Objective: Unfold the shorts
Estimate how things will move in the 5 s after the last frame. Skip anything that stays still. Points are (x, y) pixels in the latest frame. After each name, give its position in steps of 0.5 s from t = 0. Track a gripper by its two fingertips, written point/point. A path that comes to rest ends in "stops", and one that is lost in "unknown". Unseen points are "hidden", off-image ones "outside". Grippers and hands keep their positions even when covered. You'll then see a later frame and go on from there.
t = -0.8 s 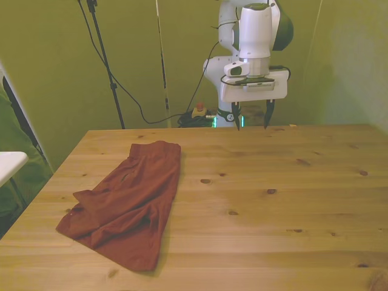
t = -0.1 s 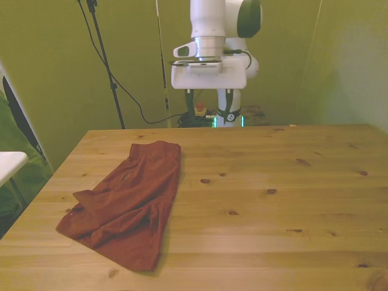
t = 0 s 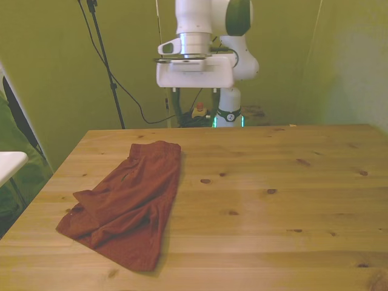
rust-red shorts: (131, 206) (131, 206) (131, 206) (131, 206) (131, 206) (131, 206) (131, 206) (130, 207) (140, 208) (156, 211) (166, 215)
gripper: (184, 122)/(212, 123) (112, 137)/(135, 143) (75, 168)/(90, 178) (80, 191)/(93, 201) (84, 200)/(97, 210) (89, 203)/(96, 209) (93, 205)/(94, 206) (111, 182)/(111, 182) (200, 179)/(200, 179) (248, 189)/(248, 189) (259, 194)/(260, 194)

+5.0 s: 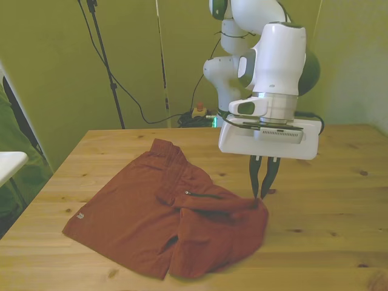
rust-red shorts: (166, 215) (167, 216) (167, 216) (167, 216) (167, 216) (167, 216) (167, 216) (167, 216) (167, 215) (172, 212) (186, 205)
gripper: (259, 194)/(260, 194) (212, 169)/(229, 172) (163, 169)/(193, 171) (147, 186)/(177, 181) (148, 198)/(177, 191) (152, 203)/(181, 196) (155, 206)/(176, 200) (164, 205)/(171, 203) (170, 197)/(170, 197) (212, 169)/(212, 169) (250, 150)/(250, 150)

